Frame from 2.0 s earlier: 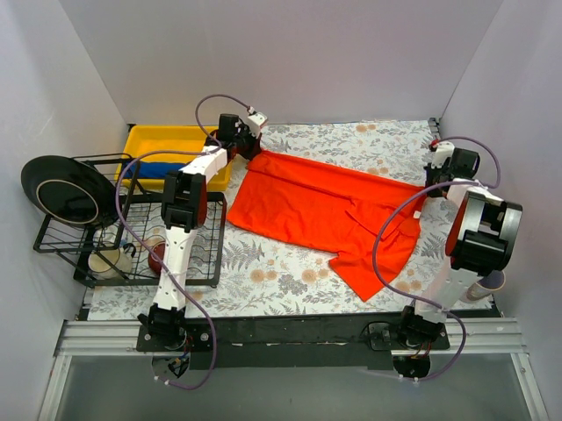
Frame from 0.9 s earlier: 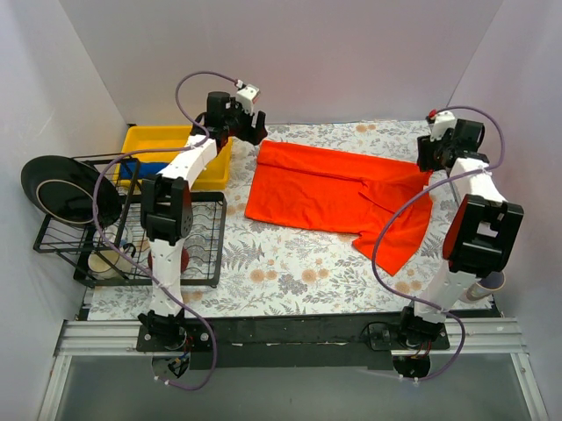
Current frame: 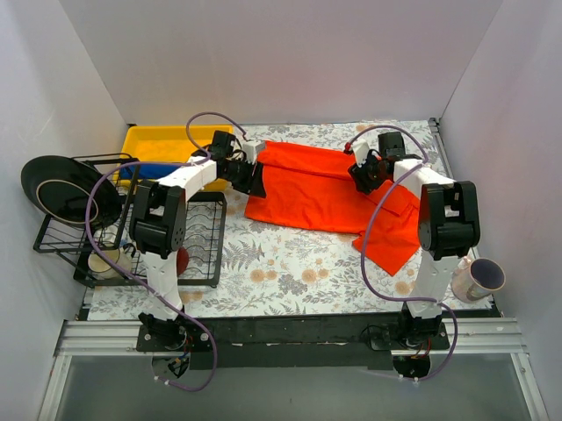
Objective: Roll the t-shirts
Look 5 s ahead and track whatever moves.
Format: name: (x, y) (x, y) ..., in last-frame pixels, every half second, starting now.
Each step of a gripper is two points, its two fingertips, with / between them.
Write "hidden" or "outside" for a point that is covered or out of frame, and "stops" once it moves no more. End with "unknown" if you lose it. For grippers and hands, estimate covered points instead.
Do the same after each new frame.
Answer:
robot's left gripper: (259, 193)/(266, 196) (258, 190)/(266, 193) (257, 190)/(265, 193) (256, 190)/(264, 193) (256, 190)/(265, 193) (254, 196)/(262, 202) (254, 196)/(260, 203) (251, 210)/(259, 216) (251, 210)/(259, 216) (250, 211)/(257, 217) (240, 202)/(249, 209)
robot's right gripper: (358, 189)/(366, 180) (359, 189)/(366, 180) (360, 196)/(365, 189) (362, 191)/(363, 190) (356, 198)/(362, 192) (372, 196)/(379, 187) (377, 262)/(378, 250) (383, 278)/(380, 267) (389, 280)/(387, 268) (391, 278)/(390, 274) (395, 257)/(395, 257)

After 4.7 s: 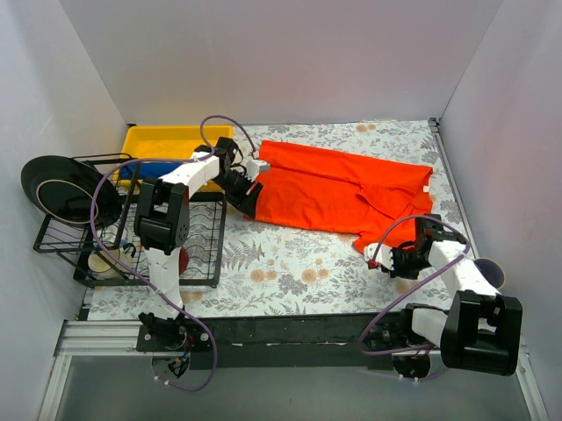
orange t-shirt: (344, 196) (342, 194) (342, 194) (342, 194) (342, 194) (340, 188) (339, 185) (340, 183) (339, 179) (338, 175) (336, 172)
robot's left gripper: (247, 212)/(255, 218) (231, 197)/(241, 204) (239, 209)/(246, 216) (241, 216)/(250, 223) (244, 219)/(245, 220) (250, 201)/(251, 202) (250, 186)/(252, 186) (259, 164)/(260, 165) (260, 158)/(261, 159) (257, 157)/(258, 158) (245, 143)/(254, 147)
robot's right gripper: (392, 273)/(392, 273) (393, 253)/(393, 253) (390, 257)/(390, 257) (389, 257)/(389, 257) (389, 255)/(389, 255) (406, 223)/(406, 223) (418, 207)/(418, 207) (422, 195)/(422, 195) (423, 185)/(423, 185) (423, 167)/(423, 167) (416, 165)/(416, 165)

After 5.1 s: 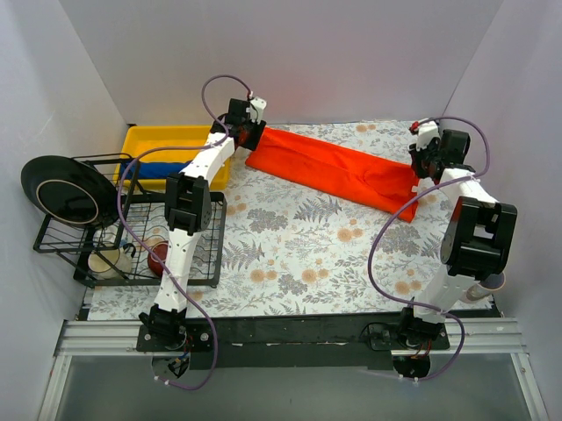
orange t-shirt: (335, 171) (336, 172) (337, 174) (337, 178) (335, 187) (336, 192) (336, 193) (336, 194) (336, 196) (334, 209) (331, 221)
robot's left gripper: (242, 139)/(254, 144) (252, 146)/(263, 153) (257, 163)/(265, 168) (254, 178)/(261, 182) (261, 235)/(266, 242) (258, 234)/(263, 244) (259, 250)/(260, 253) (266, 240)/(270, 252) (259, 238)/(263, 250) (265, 257)/(266, 258) (326, 278)/(327, 286)
robot's right gripper: (413, 165)/(418, 164) (410, 174)/(420, 170) (402, 197)/(411, 193) (404, 191)/(414, 188) (403, 193)/(412, 190) (410, 172)/(420, 168) (401, 176)/(411, 172) (398, 179)/(407, 175) (399, 184)/(408, 181) (399, 186)/(408, 183) (396, 192)/(404, 189)

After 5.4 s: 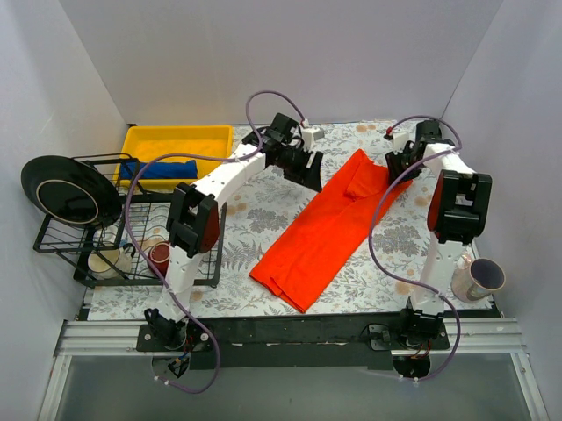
orange t-shirt: (329, 230) (327, 225) (325, 221) (324, 220) (325, 221) (325, 222) (325, 222) (323, 220) (321, 217) stops
robot's left gripper: (310, 187)/(322, 192) (312, 168)/(323, 165) (311, 168)/(321, 165) (315, 167)/(324, 162) (328, 181)/(333, 178) (335, 175)/(336, 175) (313, 181)/(318, 179) (297, 217)/(298, 217) (297, 249)/(297, 250) (302, 248)/(303, 249) (270, 227)/(280, 234)
robot's right gripper: (389, 184)/(397, 180) (358, 159)/(364, 156) (373, 139)/(382, 135) (373, 172)/(381, 168) (375, 174)/(384, 170) (377, 179)/(385, 174) (374, 168)/(382, 164) (367, 168)/(374, 164) (338, 159)/(343, 154) (333, 147)/(344, 139) (349, 207)/(360, 199)

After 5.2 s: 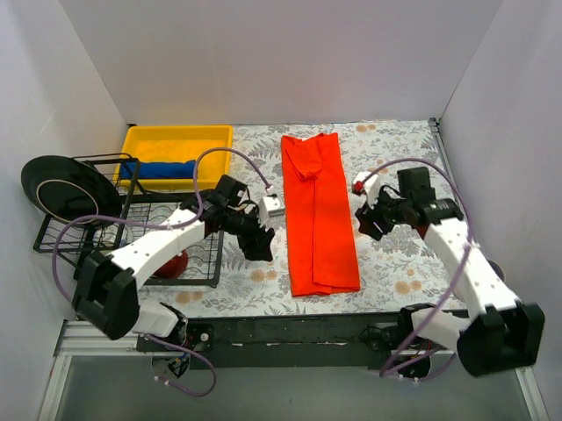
orange t-shirt: (320, 216) (320, 216) (320, 216) (319, 216) (317, 217) (317, 218) (317, 218) (317, 218) (316, 212) (314, 204) (313, 201)
robot's left gripper: (268, 244)/(273, 259) (288, 285)/(277, 304) (302, 286)/(295, 296) (298, 295)/(297, 297) (293, 288)/(293, 290) (296, 279)/(296, 280) (297, 279)/(297, 281) (292, 282)/(292, 284) (291, 278)/(291, 280) (294, 254)/(295, 255) (287, 246)/(288, 247)
robot's right gripper: (359, 230)/(368, 215) (369, 247)/(379, 230) (372, 246)/(382, 230) (369, 266)/(369, 250) (361, 289)/(354, 272) (357, 301)/(349, 283) (352, 300)/(347, 289) (348, 297)/(345, 291) (348, 276)/(348, 276) (346, 265)/(346, 265) (340, 257)/(340, 257)

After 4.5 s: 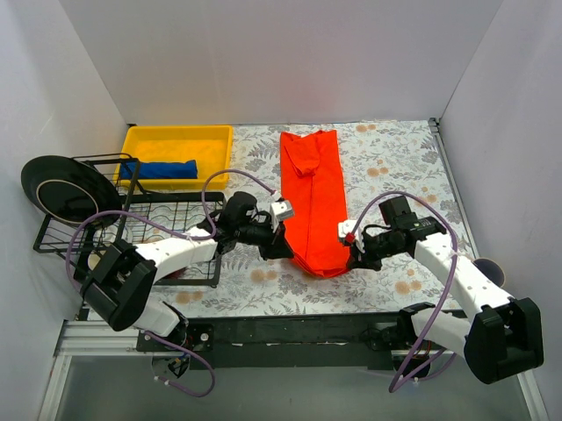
orange t-shirt: (314, 203) (313, 200) (313, 197) (312, 195) (312, 195) (312, 195) (312, 194) (312, 193) (312, 189) stops
robot's left gripper: (294, 254)/(294, 255) (287, 246)/(288, 247) (286, 234)/(287, 235) (284, 226)/(285, 226) (276, 216)/(283, 221) (284, 227)/(286, 245) (289, 246)/(285, 261) (292, 245)/(292, 247) (295, 236)/(295, 238) (291, 231)/(291, 232) (283, 232)/(284, 241)
robot's right gripper: (346, 266)/(346, 266) (340, 256)/(340, 256) (339, 235)/(339, 235) (337, 227)/(337, 227) (339, 214)/(346, 206) (343, 221)/(348, 210) (346, 226)/(352, 215) (340, 250)/(343, 234) (334, 261)/(334, 240) (326, 255)/(326, 236) (323, 235)/(323, 235)

